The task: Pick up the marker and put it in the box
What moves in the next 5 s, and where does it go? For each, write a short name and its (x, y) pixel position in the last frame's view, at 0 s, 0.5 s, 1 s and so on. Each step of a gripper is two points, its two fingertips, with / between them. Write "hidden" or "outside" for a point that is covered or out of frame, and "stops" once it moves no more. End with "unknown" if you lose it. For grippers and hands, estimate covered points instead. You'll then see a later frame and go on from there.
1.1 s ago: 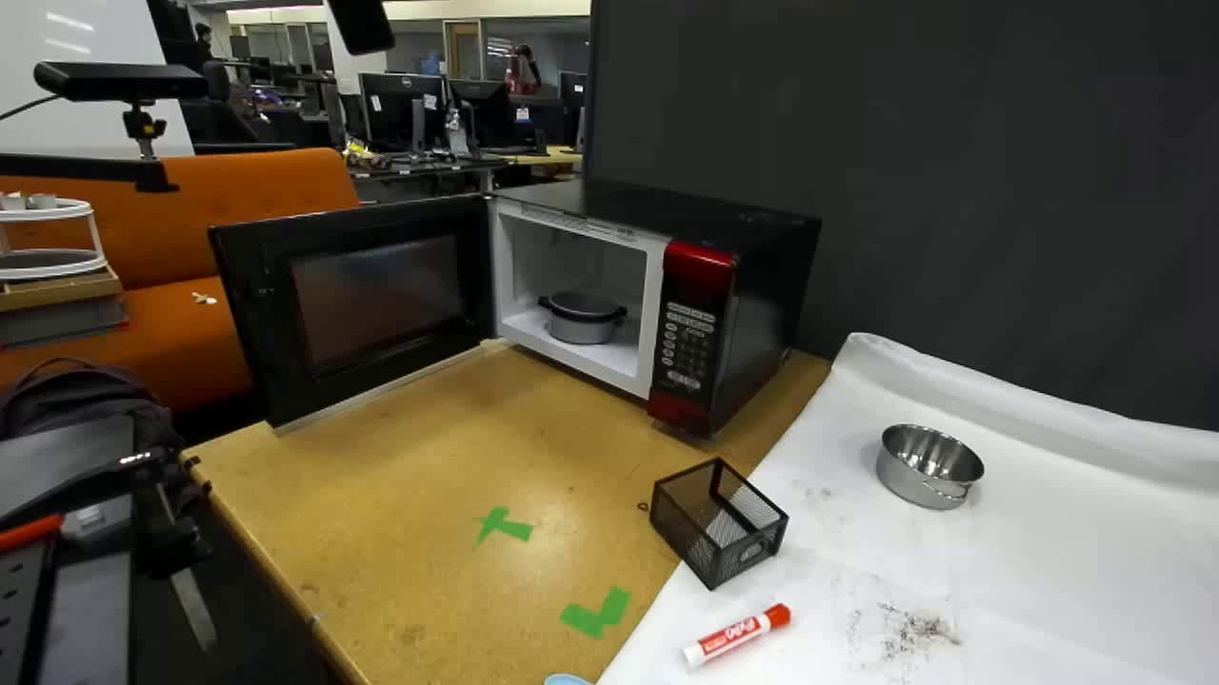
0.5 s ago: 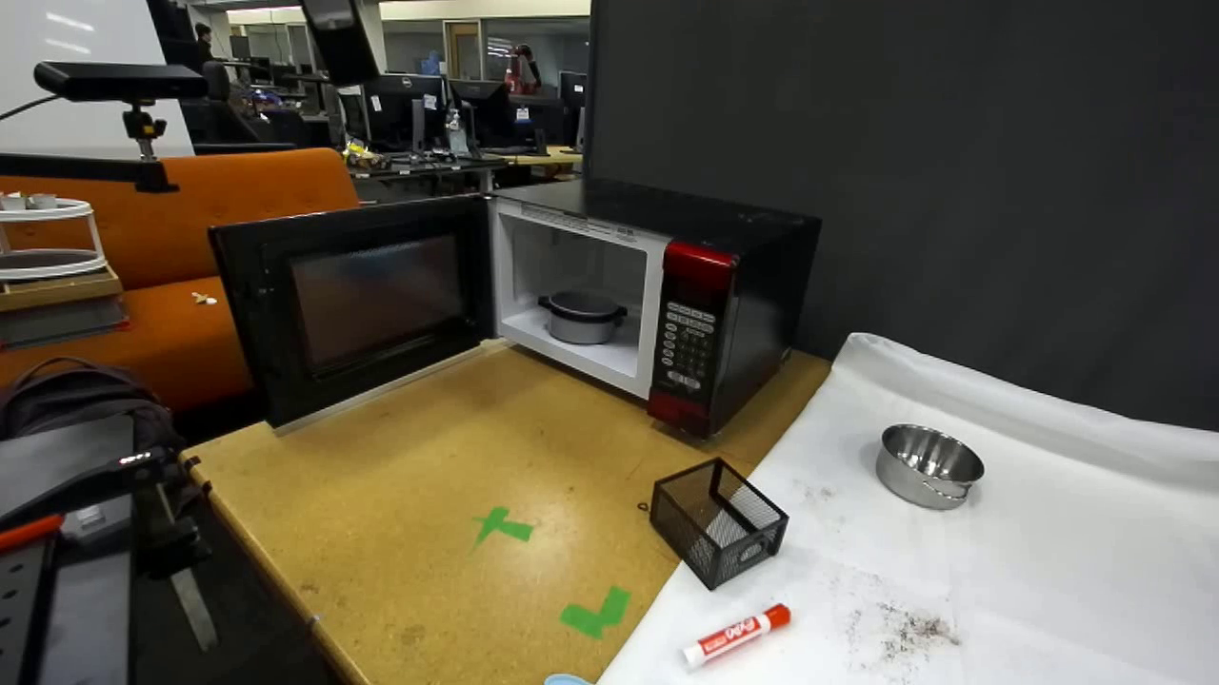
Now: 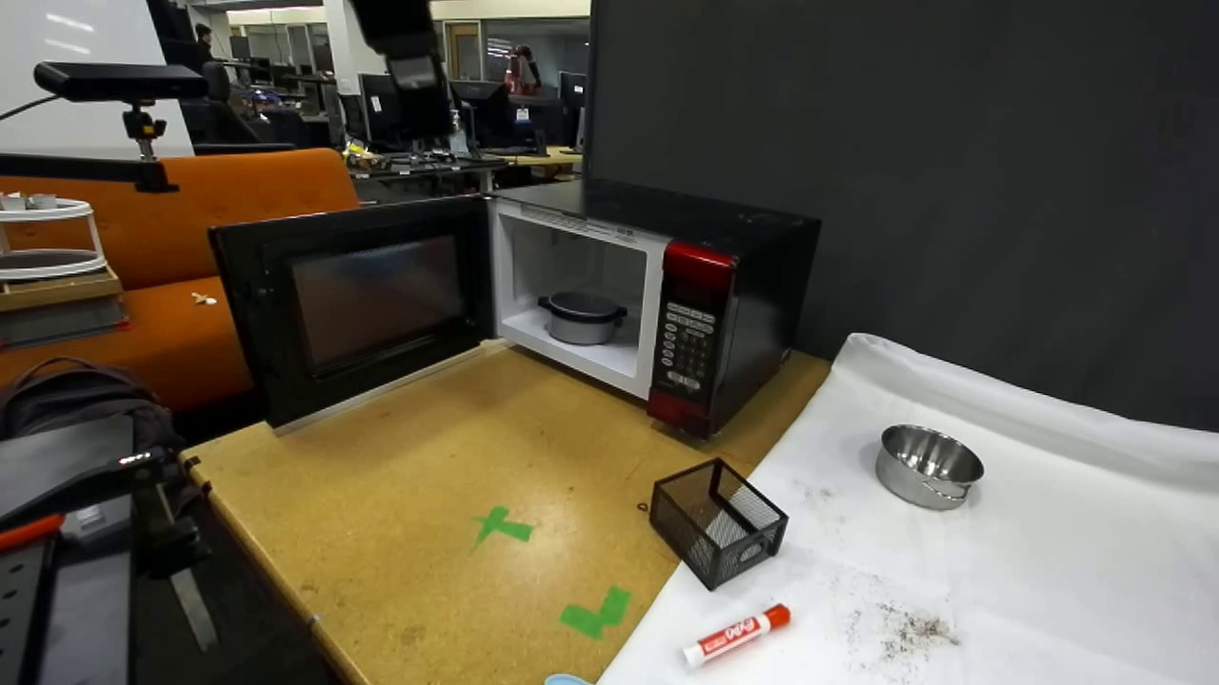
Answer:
red and white marker: (737, 636) (737, 636) (737, 636) (737, 636) (737, 636) (737, 636) (737, 636) (737, 636) (742, 641) (738, 631) (726, 607)
gripper: (444, 128)/(433, 81) (624, 320)/(605, 258) (718, 477)/(678, 399) (726, 482)/(682, 405) (747, 575)/(684, 495) (735, 643)/(675, 556) (722, 673)/(673, 582) (716, 669)/(668, 588) (712, 671)/(688, 631) outside/(696, 681) (744, 672)/(727, 652)

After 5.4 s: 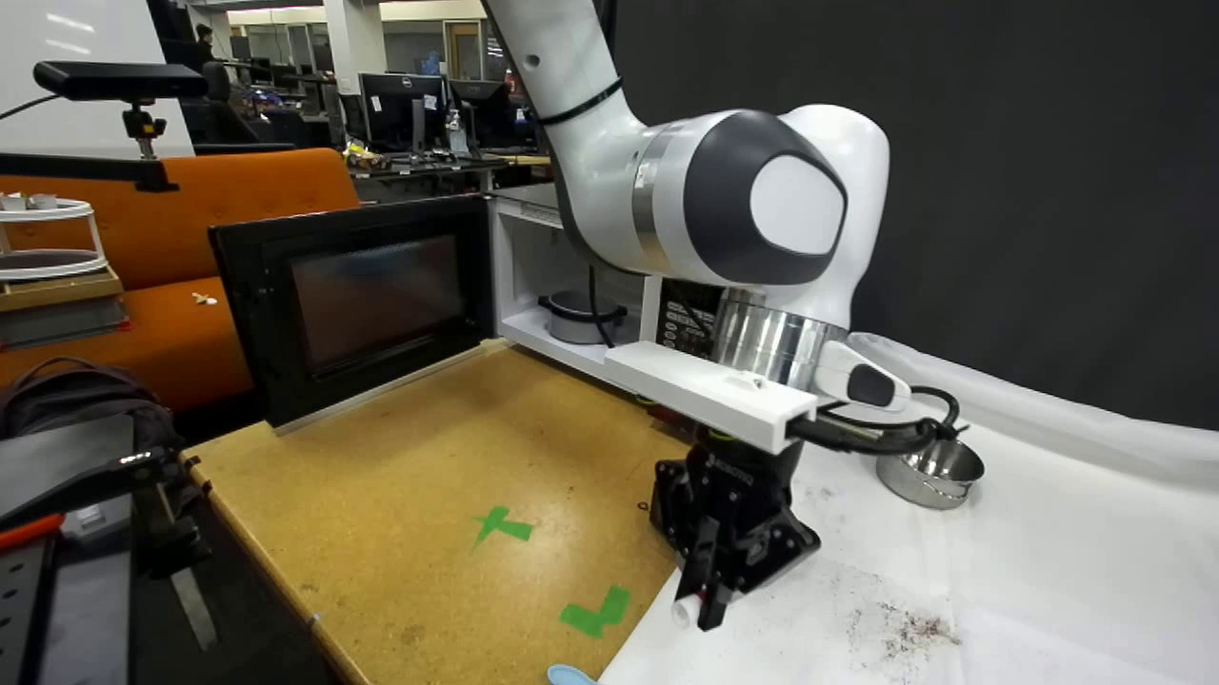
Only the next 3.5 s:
red and white marker: (716, 588) (698, 515) (691, 510) (702, 501) (713, 513) stops
gripper: (709, 623)/(691, 608) (696, 534)/(676, 526) (687, 534)/(669, 527) (710, 523)/(692, 517) (726, 529)/(687, 518) (764, 531)/(681, 509) (796, 521)/(706, 486) (807, 513)/(717, 465)

